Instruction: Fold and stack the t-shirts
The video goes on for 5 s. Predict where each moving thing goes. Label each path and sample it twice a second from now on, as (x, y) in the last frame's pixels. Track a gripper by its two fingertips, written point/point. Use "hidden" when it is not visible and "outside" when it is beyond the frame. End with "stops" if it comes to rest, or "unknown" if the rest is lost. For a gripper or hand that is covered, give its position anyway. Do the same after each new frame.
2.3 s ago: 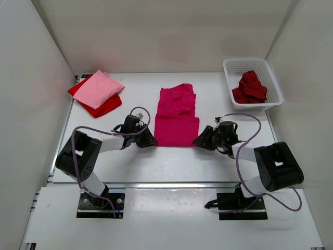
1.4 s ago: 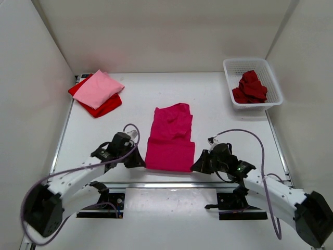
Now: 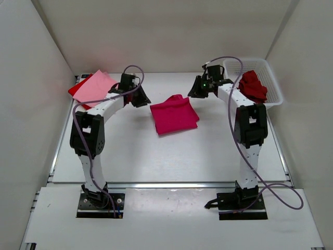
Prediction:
magenta t-shirt: (174, 115) (173, 111) (172, 109) (172, 109) (172, 109) (172, 109) (172, 109) (172, 109) (172, 109) (177, 102) (154, 86)
robot's left gripper: (147, 105)/(151, 102) (162, 125)/(165, 124) (159, 126)/(162, 125) (151, 119)/(156, 116) (159, 110)/(160, 110) (167, 89)/(169, 88) (158, 85)/(164, 80) (144, 115)/(153, 107) (151, 113)/(161, 108) (165, 109)/(166, 108) (157, 73)/(158, 72)
robot's right gripper: (188, 96)/(190, 97) (169, 111)/(169, 111) (168, 91)/(168, 91) (172, 85)/(176, 85) (180, 65)/(180, 65) (206, 134)/(206, 134) (208, 137)/(209, 137) (205, 140)/(209, 141) (210, 136)/(214, 137) (210, 133)/(213, 135) (210, 135)/(214, 138)

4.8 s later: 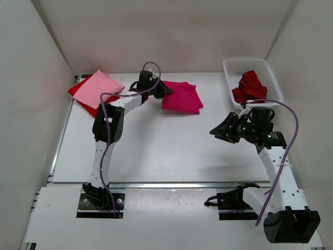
magenta t-shirt: (182, 97) (114, 71) (96, 92) (94, 93) stops
dark red t-shirt: (250, 89) (250, 89) (250, 89) (250, 89) (250, 89) (250, 89) (250, 89) (250, 89) (250, 89) (250, 90) (253, 82)
robot's left gripper: (170, 94)/(171, 92) (109, 66)/(110, 65) (81, 104)/(87, 92) (79, 100)/(86, 84) (118, 74)/(131, 63) (151, 114)/(167, 112) (163, 130)/(177, 132) (164, 133)/(178, 134) (165, 134)/(178, 134) (164, 135)/(177, 136) (162, 135)/(175, 132)
robot's right gripper: (211, 133)/(214, 136) (207, 139)/(210, 141) (205, 139)/(209, 141) (207, 139)/(209, 140) (207, 130)/(207, 130) (221, 96)/(221, 96) (252, 78)/(258, 81) (234, 82)/(245, 88) (237, 84)/(247, 89) (246, 83)/(246, 83) (263, 50)/(263, 50)

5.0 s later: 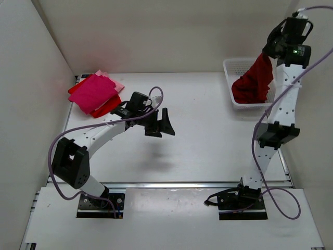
dark red t-shirt: (253, 82) (223, 67) (201, 119) (181, 125) (182, 117) (182, 117) (181, 117) (181, 117) (181, 118) (180, 116) (172, 112)
robot's left gripper: (162, 135)/(175, 132) (147, 123)/(158, 114) (130, 115)/(140, 103) (140, 134)/(153, 127) (138, 139)/(151, 133) (145, 155)/(152, 153) (149, 165)/(157, 163) (154, 162)/(156, 162) (152, 148)/(152, 148) (150, 92)/(150, 92) (115, 74)/(115, 74)
robot's right gripper: (263, 50)/(263, 50) (252, 11)/(252, 11) (215, 24)/(215, 24) (193, 60)/(193, 60) (200, 54)/(200, 54) (199, 55)/(199, 55) (194, 56)/(194, 56) (194, 56)/(194, 56) (194, 65)/(204, 69) (197, 104)/(198, 104) (198, 149)/(201, 151)

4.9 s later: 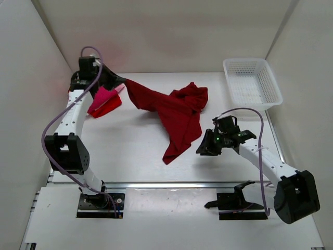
dark red t-shirt: (174, 112) (161, 114) (158, 114) (165, 114) (169, 114) (169, 113) (170, 106) (173, 95) (177, 104) (163, 86) (164, 96)
robot's left gripper: (125, 79)/(125, 79) (117, 85)/(117, 85) (130, 96)/(130, 96) (138, 113)/(138, 113) (141, 120)/(141, 120) (141, 121)/(141, 121) (142, 110)/(142, 110) (94, 18)/(94, 18) (110, 41)/(110, 41) (84, 15)/(84, 15) (98, 39)/(98, 39)
robot's right gripper: (197, 152)/(200, 153) (188, 141)/(194, 144) (197, 126)/(198, 127) (204, 145)/(207, 147) (197, 157)/(200, 160) (198, 151)/(199, 153) (204, 148)/(204, 148) (253, 50)/(253, 50) (224, 44)/(224, 44) (248, 18)/(248, 18) (234, 38)/(234, 38)

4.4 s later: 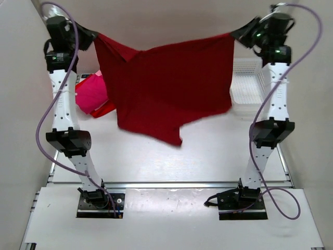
dark red t-shirt: (163, 84) (163, 93) (164, 103) (166, 111) (170, 118) (170, 122) (171, 119) (173, 115) stops
robot's left gripper: (97, 30)/(97, 30) (88, 14)/(88, 14) (112, 108)/(112, 108) (119, 135)/(119, 135) (116, 161)/(116, 161) (111, 160)/(111, 160) (115, 124)/(115, 124) (121, 102)/(121, 102) (131, 92)/(131, 92) (128, 95)/(139, 90) (108, 111)/(109, 111)
robot's right gripper: (232, 34)/(232, 34) (247, 17)/(247, 17) (218, 89)/(218, 89) (217, 133)/(217, 133) (221, 160)/(221, 160) (224, 168)/(224, 168) (226, 152)/(226, 152) (226, 145)/(226, 145) (228, 143)/(228, 143) (226, 143)/(227, 144) (225, 141)/(227, 142)

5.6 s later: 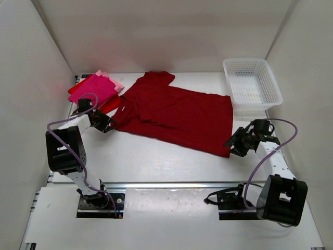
dark red t-shirt: (173, 114) (173, 114) (173, 114) (168, 120) (167, 127) (167, 133) stops
robot's left gripper: (113, 128)/(116, 122) (111, 128)/(114, 122) (113, 126)/(113, 126) (108, 146)/(108, 146) (101, 159)/(101, 159) (90, 151)/(104, 141) (123, 156)/(123, 156) (121, 157)/(121, 157) (119, 157)/(119, 157) (116, 155)/(116, 155) (112, 144)/(114, 143)
robot's right gripper: (224, 146)/(229, 151) (222, 153)/(226, 158) (224, 156)/(224, 156) (229, 156)/(229, 156) (234, 159)/(234, 159) (232, 148)/(239, 153) (201, 138)/(201, 138) (189, 147)/(189, 147) (200, 160)/(200, 160) (205, 159)/(205, 159) (205, 159)/(205, 159)

